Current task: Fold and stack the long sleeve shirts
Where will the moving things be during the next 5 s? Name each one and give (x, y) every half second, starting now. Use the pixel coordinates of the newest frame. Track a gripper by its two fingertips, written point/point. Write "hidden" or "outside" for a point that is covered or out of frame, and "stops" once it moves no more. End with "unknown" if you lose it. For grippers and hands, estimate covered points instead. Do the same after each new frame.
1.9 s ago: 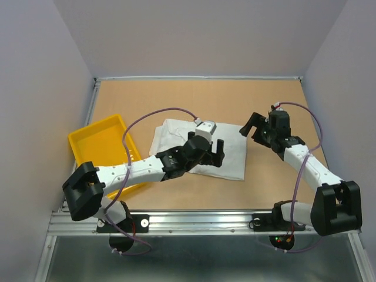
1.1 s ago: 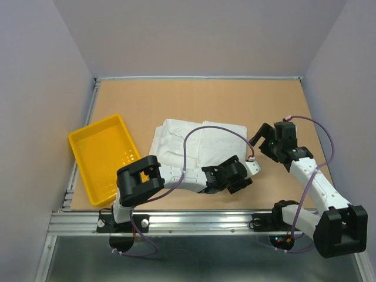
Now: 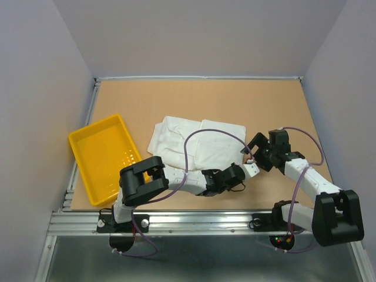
white long sleeve shirt: (199, 146) (200, 147) (199, 149) (206, 150) (214, 146) (223, 142) (222, 144) (216, 148) (214, 150) stops
robot's left gripper: (234, 175)/(234, 175) (237, 174)/(237, 174) (237, 175)/(237, 176) (202, 136)/(208, 138) (167, 144)/(173, 142) (178, 146)/(178, 146) (189, 151)/(189, 151) (191, 153)/(191, 153) (188, 155)/(188, 155) (187, 156)/(187, 156) (181, 150)/(192, 145)
robot's right gripper: (241, 151)/(254, 163) (232, 147)/(241, 158) (235, 154)/(236, 154) (241, 152)/(241, 152) (249, 141)/(249, 141) (254, 131)/(254, 131) (245, 129)/(245, 129) (227, 132)/(227, 132) (211, 145)/(213, 144) (194, 142)/(205, 141) (211, 143)/(225, 143)

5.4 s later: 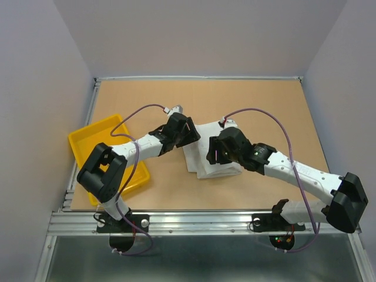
robot's left gripper: (189, 140)/(200, 136) (196, 136)/(198, 136) (198, 131)/(199, 131) (189, 133)/(193, 132) (186, 122)/(195, 120) (195, 131)/(198, 130) (187, 130)/(190, 129) (191, 131)/(200, 130) (202, 171)/(204, 171) (191, 171)/(193, 170) (192, 126)/(198, 125)
robot's right gripper: (207, 156)/(219, 154) (201, 164)/(211, 162) (198, 171)/(208, 168) (196, 172)/(206, 169) (220, 142)/(225, 143) (213, 153)/(214, 153) (216, 172)/(217, 173) (217, 151)/(218, 152) (220, 165)/(220, 166) (221, 162)/(222, 163) (213, 118)/(214, 118)

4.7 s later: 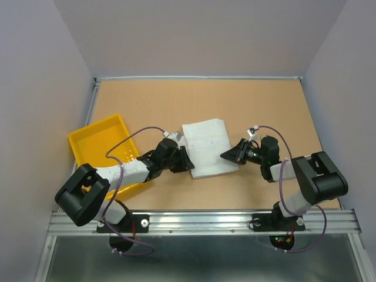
white long sleeve shirt: (209, 148) (209, 148) (208, 148) (206, 147) (206, 147) (204, 145) (199, 132) (198, 129) (198, 129) (198, 129) (197, 132)
robot's left gripper: (189, 166)/(194, 166) (192, 118)/(197, 117) (188, 126)/(192, 124) (181, 120)/(190, 117) (188, 154)/(199, 154) (184, 156)/(194, 156) (174, 134)/(186, 133) (169, 156)/(184, 147) (178, 153)/(188, 143) (184, 149)/(184, 149) (182, 147)/(182, 147)
robot's right gripper: (220, 154)/(220, 155) (209, 110)/(210, 110) (212, 118)/(213, 119) (227, 106)/(230, 109) (235, 151)/(240, 154) (223, 169)/(228, 171) (197, 183)/(203, 182) (207, 156)/(221, 152) (212, 153)/(228, 149) (214, 155)/(230, 150) (205, 167)/(218, 154)

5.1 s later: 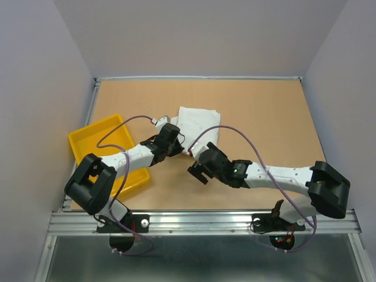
white long sleeve shirt: (196, 132) (194, 139) (194, 140) (195, 142) (182, 146) (162, 142) (166, 131) (206, 131) (218, 144) (223, 150) (223, 150)
robot's left gripper: (181, 148)/(181, 148) (180, 151)/(180, 151) (180, 153)/(180, 153) (168, 141)/(179, 138) (137, 109)/(151, 103) (122, 110)/(136, 104) (110, 106)/(126, 99) (125, 112)/(140, 107) (142, 124)/(155, 120) (169, 135)/(183, 133) (184, 147)/(196, 147)
robot's right gripper: (200, 170)/(213, 154) (191, 166)/(200, 150) (191, 159)/(198, 149) (196, 153)/(196, 153) (187, 154)/(187, 154) (169, 142)/(169, 142) (174, 110)/(174, 110) (223, 145)/(223, 145) (237, 152)/(238, 153) (248, 154)/(258, 161) (253, 142)/(262, 148)

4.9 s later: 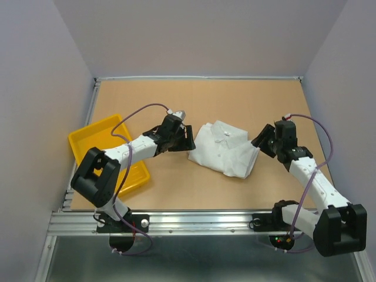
robot's left gripper: (182, 147)/(195, 147) (190, 150)/(201, 150) (192, 153)/(201, 153) (194, 155)/(199, 154) (186, 164)/(188, 164) (179, 146)/(194, 143) (186, 149)/(195, 148) (192, 151)/(192, 151) (192, 151)/(192, 151) (185, 150)/(196, 146) (198, 146)/(205, 144)
robot's right gripper: (253, 141)/(262, 147) (250, 142)/(258, 147) (254, 152)/(254, 152) (258, 158)/(258, 158) (246, 143)/(247, 143) (242, 130)/(249, 134) (241, 151)/(247, 155) (240, 154)/(243, 157) (244, 169)/(245, 170) (244, 154)/(246, 157) (236, 137)/(238, 139)

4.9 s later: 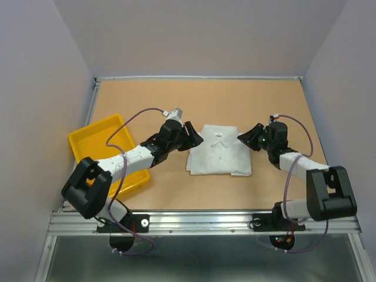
white long sleeve shirt: (219, 151) (219, 151) (217, 151) (214, 151) (210, 146) (186, 126) (151, 104) (139, 102) (127, 100) stops
robot's left gripper: (193, 143)/(203, 140) (198, 156)/(201, 155) (181, 154)/(195, 149) (180, 163)/(190, 161) (187, 155)/(187, 155) (159, 124)/(160, 124) (124, 104)/(126, 103) (99, 107)/(103, 106) (93, 111)/(107, 104) (70, 100)/(90, 88) (67, 128)/(93, 120)
robot's right gripper: (237, 137)/(240, 139) (239, 137)/(242, 139) (244, 130)/(255, 136) (247, 140)/(260, 146) (247, 142)/(260, 148) (246, 144)/(260, 149) (246, 142)/(260, 147) (245, 140)/(260, 145) (246, 138)/(261, 142) (259, 119)/(277, 122) (282, 118)/(304, 125)

